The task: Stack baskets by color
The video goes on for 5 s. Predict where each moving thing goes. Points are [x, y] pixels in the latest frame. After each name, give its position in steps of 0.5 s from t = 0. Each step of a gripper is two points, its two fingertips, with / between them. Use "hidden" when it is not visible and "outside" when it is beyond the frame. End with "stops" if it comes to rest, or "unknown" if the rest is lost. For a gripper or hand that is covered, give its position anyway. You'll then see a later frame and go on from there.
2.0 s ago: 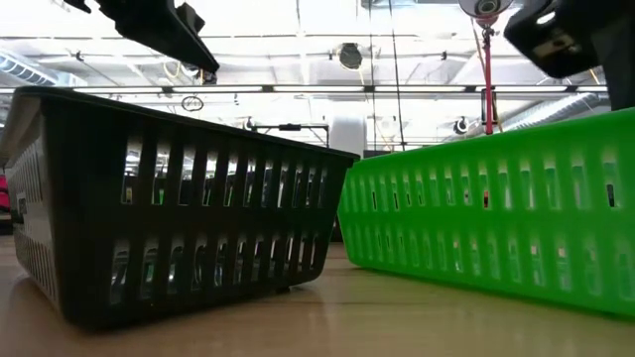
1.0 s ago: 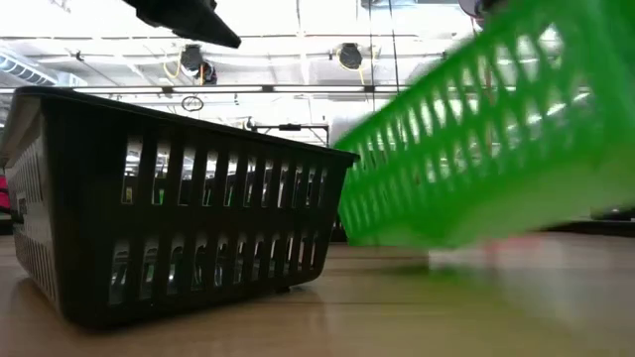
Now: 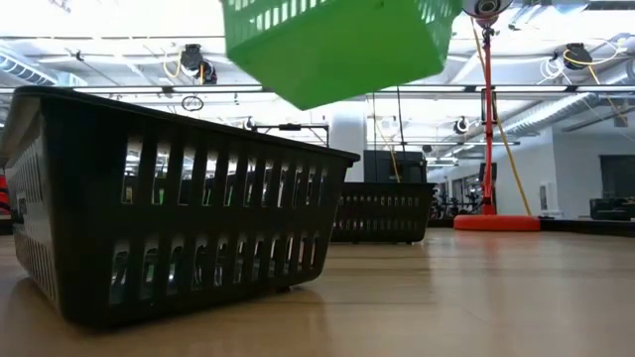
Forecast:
green slotted basket: [339, 34] [331, 39] [324, 44] [319, 48] [308, 55] [271, 83] [229, 120] [201, 151] [191, 168] [190, 172] [189, 177]
robot's left gripper: outside outside outside [302, 1]/outside [294, 9]/[291, 9] [262, 79]/[262, 80] [234, 92]/[234, 93] [205, 142]/[205, 142] [212, 151]/[212, 151] [211, 166]/[211, 167] [210, 169]/[210, 170]
robot's right gripper: outside outside outside [416, 7]/[414, 7] [410, 11]/[405, 10] outside outside outside stops

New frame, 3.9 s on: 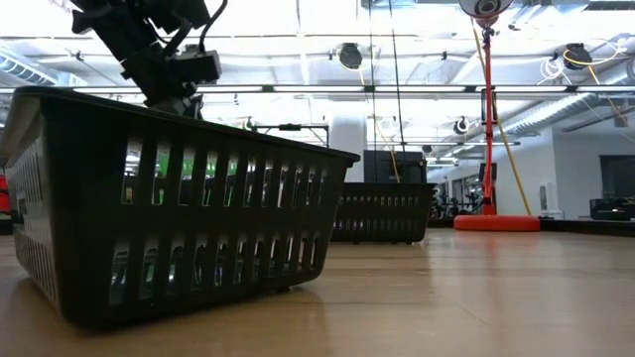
green slotted basket: [192, 167] [190, 171] [189, 176] [189, 179] [189, 179] [187, 191] [187, 197] [187, 202] stops
robot's left gripper: [211, 148]/[210, 148] [211, 165]/[211, 165] [211, 169]/[211, 169] [204, 172]/[204, 173] [204, 171]/[203, 174] [201, 177]/[199, 180] [204, 174]/[201, 179] [207, 168]/[200, 181] [213, 160]/[206, 172] [216, 137]/[210, 145] [188, 64]/[174, 53]

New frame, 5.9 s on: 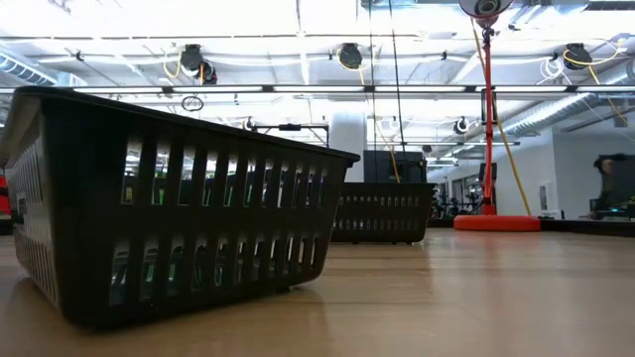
white plastic bin: hidden hidden hidden hidden hidden [177, 18] [209, 38] [266, 67] [293, 76] [302, 73] [315, 69]
robot's left gripper: outside outside outside outside outside [159, 14]/[159, 14] [224, 15]/[224, 15] [237, 34]/[237, 34] [265, 47]/[265, 47] [263, 42]/[263, 43] [263, 34]/[262, 36]
robot's right gripper: outside outside outside outside outside outside outside outside outside [304, 21]/[308, 17] [309, 20]/[310, 19]

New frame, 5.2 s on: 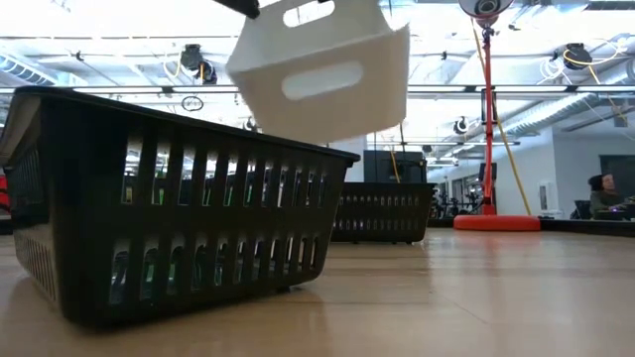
white plastic bin: [320, 67] [344, 38] [346, 27] [332, 34] [321, 45] [291, 54] [280, 63] [291, 73] [305, 78] [330, 67] [343, 70]
robot's left gripper: [258, 8]/[258, 17] outside outside [292, 14]/[291, 18] [281, 35]/[281, 36] [255, 59]/[255, 59] [240, 60]/[239, 60] [238, 55]/[237, 56] [249, 45]/[248, 46] [277, 7]/[270, 19] outside
robot's right gripper: [322, 7]/[323, 6] outside [399, 1]/[400, 1] [385, 6]/[386, 6] [370, 0]/outside outside outside [354, 52]/[343, 39] [351, 85]/[346, 78] [350, 83]/[350, 83] [346, 60]/[346, 60]

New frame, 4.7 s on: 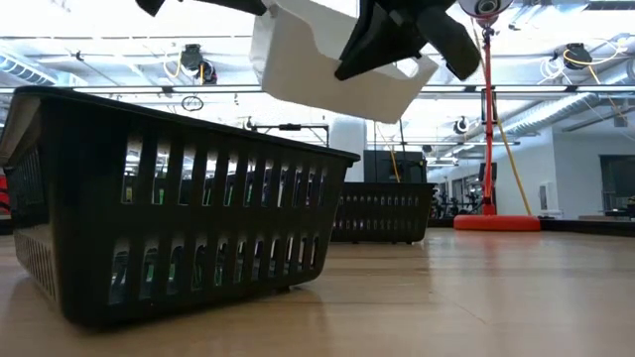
white plastic bin: [339, 62] [345, 75] [335, 105] [324, 136] [316, 161] [317, 170] [319, 179] [319, 184] [319, 200] stops
robot's left gripper: outside/[266, 10] outside [174, 2]/[182, 5] [180, 55]/[181, 56] [193, 61]/[193, 61] stops
robot's right gripper: [346, 78]/[346, 78] [337, 71]/[337, 71] [321, 88]/[321, 88] [303, 126]/[303, 126] [310, 160]/[310, 160] [313, 164]/[313, 164] [313, 173]/[313, 173] [313, 178]/[313, 178] [312, 174]/[312, 170] [315, 139]/[315, 139] [335, 73]/[334, 77]

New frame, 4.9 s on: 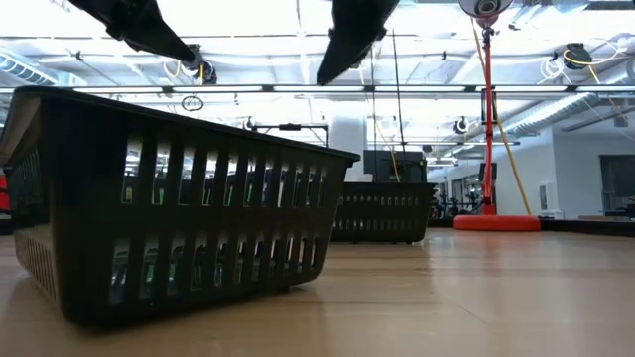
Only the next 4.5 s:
white plastic bin: hidden hidden hidden hidden hidden hidden hidden [609, 123] [526, 68] [430, 35]
robot's left gripper: [195, 59]/[195, 58] [192, 53]/[192, 53] [195, 49]/[194, 48] [195, 49]/[194, 48] [195, 49]/[194, 48] [197, 44]/[197, 44] [202, 36]/[202, 35] [207, 24]/[207, 23] [220, 9]/[220, 8] outside
robot's right gripper: [326, 85]/[325, 89] [437, 21]/[431, 34] outside outside outside outside outside outside outside [559, 29]/[559, 29]

